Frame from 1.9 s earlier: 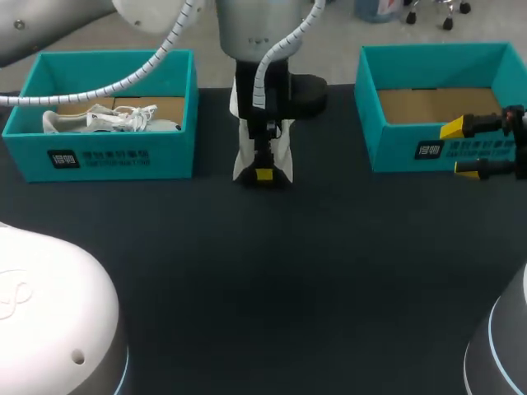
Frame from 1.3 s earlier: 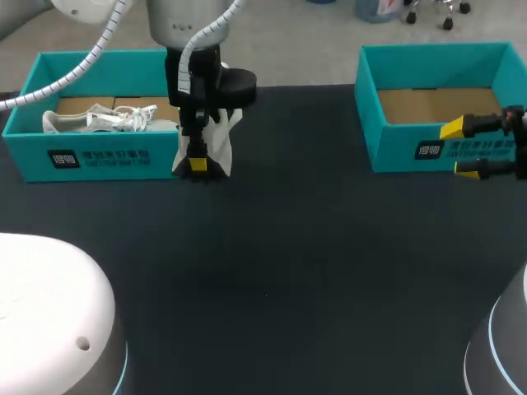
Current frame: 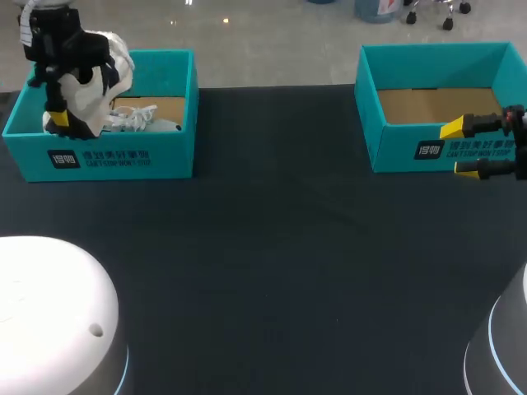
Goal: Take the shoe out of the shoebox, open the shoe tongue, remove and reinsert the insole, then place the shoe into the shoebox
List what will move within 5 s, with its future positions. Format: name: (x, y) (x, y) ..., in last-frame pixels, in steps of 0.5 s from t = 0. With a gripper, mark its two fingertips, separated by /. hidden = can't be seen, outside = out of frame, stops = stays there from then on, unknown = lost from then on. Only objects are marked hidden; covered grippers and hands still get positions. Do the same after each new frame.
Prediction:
white sneaker with black logo: (89, 84) (88, 74) (76, 65) (51, 51) (39, 41) (39, 33) (52, 25) (54, 25) (58, 20) (72, 26) (82, 46)
robot's left gripper: (68, 120)/(64, 125) (57, 107)/(52, 112) (54, 101)/(49, 106) (21, 92)/(16, 97) (8, 80)/(4, 85) (10, 68)/(6, 72) (29, 57)/(25, 61) (31, 56)/(28, 59) (16, 46)/(10, 49) (14, 39)/(5, 40) (13, 40)/(4, 38)

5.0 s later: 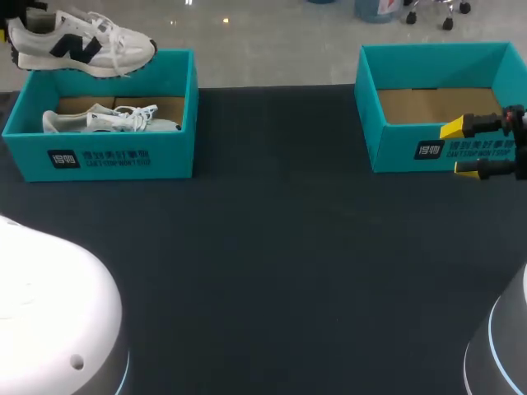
white sneaker with black logo: (82, 46) (87, 60) (95, 56) (101, 59) (108, 75) (114, 88) (117, 94) (120, 100) stops
robot's left gripper: (13, 40)/(4, 38) (22, 46)/(14, 43) (29, 47)/(21, 45) (38, 57)/(30, 55) (48, 76)/(41, 76) (56, 94)/(49, 94) (64, 104)/(57, 104) (81, 97)/(50, 95) (82, 75)/(45, 74) (75, 67)/(37, 63) (70, 76)/(32, 71)

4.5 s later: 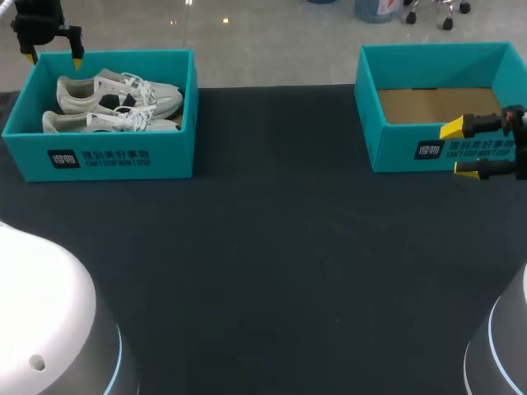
white sneaker with black logo: (111, 132) (111, 132) (111, 132) (111, 132) (111, 132) (111, 132) (109, 132) (110, 132) (109, 128) (106, 117) (95, 85)
robot's left gripper: (75, 67)/(37, 63) (70, 76)/(32, 71) (66, 95)/(29, 92) (58, 108)/(39, 107) (58, 120)/(41, 119) (52, 124)/(34, 123) (56, 132)/(38, 131) (61, 138)/(44, 136) (57, 142)/(51, 141) (47, 126)/(41, 125) (32, 90)/(25, 89)

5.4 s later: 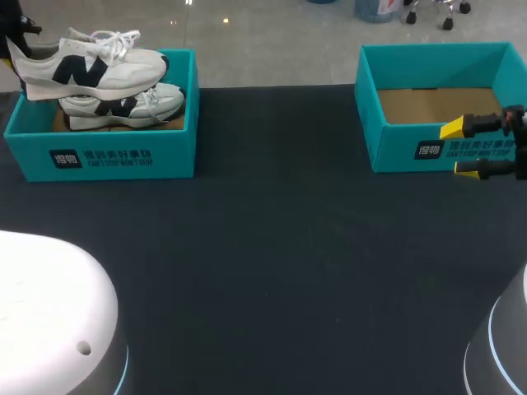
white sneaker with black logo: (88, 68) (85, 64) (88, 61) (106, 63) (136, 74) (170, 89) (203, 104) (239, 127) (272, 153) (275, 185) (275, 215)
robot's left gripper: (23, 71)/(16, 70) (17, 63)/(10, 62) (17, 63)/(10, 62) (36, 67)/(28, 66) (59, 76)/(52, 76) (82, 97)/(74, 96) (121, 114)/(113, 114) (159, 137)/(150, 137) (191, 160)/(182, 160) (196, 187)/(187, 186) (201, 214)/(194, 213)

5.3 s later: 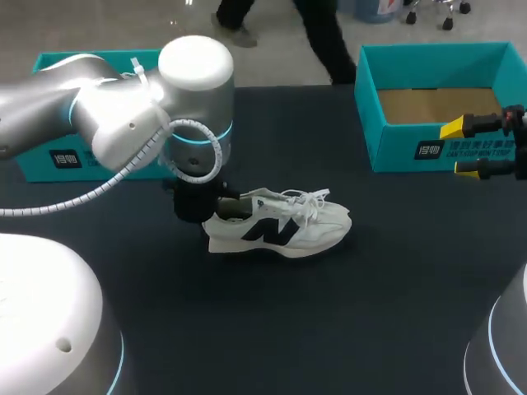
robot's left gripper: (205, 221)/(198, 220) (211, 227)/(204, 226) (232, 222)/(199, 222) (214, 195)/(173, 214) (198, 194)/(162, 221) (191, 191)/(167, 224) (187, 189)/(171, 224) (187, 200)/(183, 237) (192, 206)/(189, 242) (200, 207)/(199, 237) (215, 214)/(216, 244)

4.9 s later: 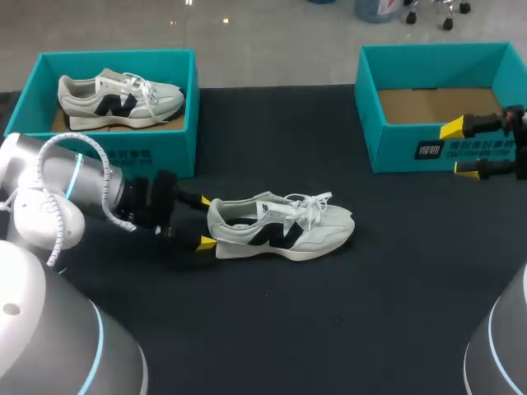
robot's left gripper: (212, 213)/(212, 243) (224, 213)/(224, 243) (229, 216)/(230, 245) stops
robot's right gripper: (440, 136)/(453, 167) (440, 136)/(453, 167) (440, 136)/(453, 167) (440, 136)/(453, 167) (440, 136)/(453, 167) (404, 131)/(427, 156) (349, 146)/(385, 164) (309, 172)/(350, 184) (295, 176)/(336, 187) (287, 188)/(330, 195) (274, 195)/(317, 194)

